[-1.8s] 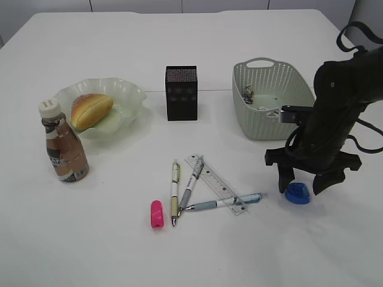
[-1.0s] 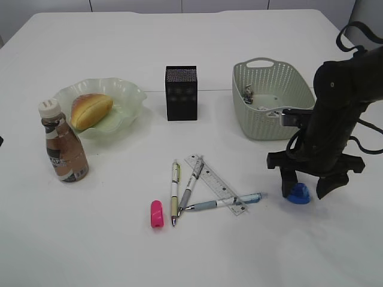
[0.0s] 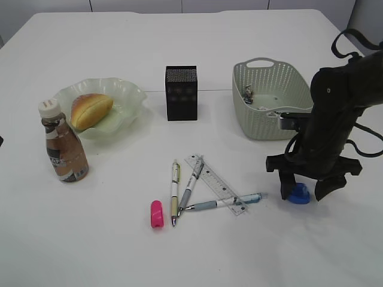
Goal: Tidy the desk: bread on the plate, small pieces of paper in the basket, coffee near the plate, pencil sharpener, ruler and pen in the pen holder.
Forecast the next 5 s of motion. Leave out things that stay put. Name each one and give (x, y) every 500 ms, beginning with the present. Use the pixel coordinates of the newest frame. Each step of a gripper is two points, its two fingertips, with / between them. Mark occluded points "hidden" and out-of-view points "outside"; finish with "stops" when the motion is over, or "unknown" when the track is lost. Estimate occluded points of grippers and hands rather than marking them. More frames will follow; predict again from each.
blue pencil sharpener: (297, 193) (297, 193) (297, 193) (297, 193) (300, 193) (303, 192) (309, 187) (310, 184) (293, 149) (272, 114) (251, 82)
robot's right gripper: (285, 197)/(316, 198) (283, 197)/(313, 198) (283, 197)/(313, 198) (284, 199)/(314, 199) (288, 198)/(309, 198) (292, 203)/(312, 202) (297, 193)/(317, 190) (295, 190)/(313, 185) (283, 150)/(301, 144) (257, 118)/(275, 112) (235, 84)/(253, 80)

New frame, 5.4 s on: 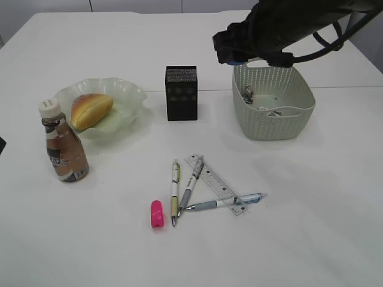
robot's right gripper: (222, 59)/(240, 56) (208, 51)/(224, 47) (194, 53)/(210, 50) (187, 49)/(202, 48) (184, 54)/(198, 54) (183, 65)/(198, 65) (182, 63)/(197, 63) (182, 63)/(197, 63) (182, 64)/(197, 64) stops

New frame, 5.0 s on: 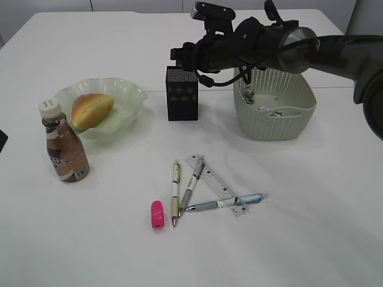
robot's left gripper: outside/(3, 149) outside/(3, 149) outside/(3, 149) outside/(3, 149) outside/(3, 149) outside outside outside (67, 144)/(96, 143) (139, 191)/(165, 190) (142, 207)/(166, 208)
robot's right gripper: (179, 63)/(195, 64) (178, 63)/(196, 65) (174, 68)/(191, 69) (171, 42)/(188, 43) (203, 66)/(219, 62) (248, 51)/(269, 45) (281, 14)/(307, 10) (359, 77)/outside outside stops

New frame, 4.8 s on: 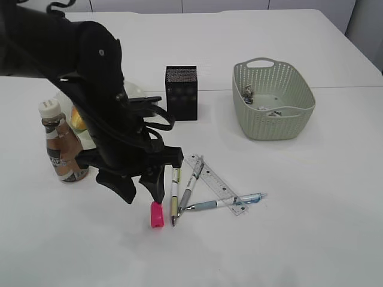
pink pencil sharpener: (157, 214) (157, 214) (157, 214) (157, 214) (157, 214) (156, 215) (152, 219) (145, 216) hidden hidden hidden
robot's left gripper: (142, 203)/(167, 204) (147, 212)/(170, 213) (151, 215)/(173, 216) (156, 217)/(178, 218) (157, 219)/(179, 220) (159, 222)/(176, 223) (160, 225)/(169, 226) (151, 219)/(160, 220) (152, 172)/(161, 174) (116, 35)/(126, 37) outside

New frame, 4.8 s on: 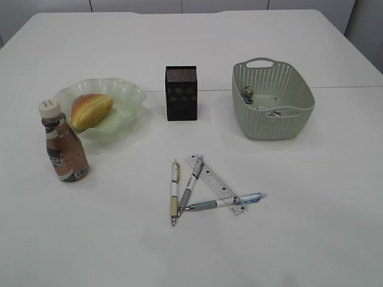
pink pencil sharpener: hidden hidden (150, 16) (170, 21) (178, 41) (180, 47) hidden hidden hidden hidden hidden
robot's left gripper: outside outside (159, 16)/(167, 17) (183, 26)/(190, 27) (189, 44)/(195, 45) (190, 50)/(197, 51) (189, 57)/(199, 58) (186, 57)/(200, 58) (164, 28)/(180, 30) (78, 27)/(97, 30) (31, 11)/(53, 13)
robot's right gripper: outside outside outside outside outside outside outside outside outside outside (372, 58)/outside

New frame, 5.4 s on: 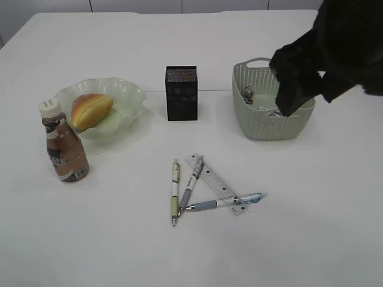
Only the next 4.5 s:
robot's right gripper: (289, 107)/(326, 95) (250, 143)/(280, 130) (217, 151)/(243, 140) (205, 177)/(228, 166) (201, 181)/(223, 169) (200, 187)/(221, 175) (200, 186)/(221, 174) (200, 186)/(221, 174) (201, 191)/(222, 178) (203, 191)/(223, 179)

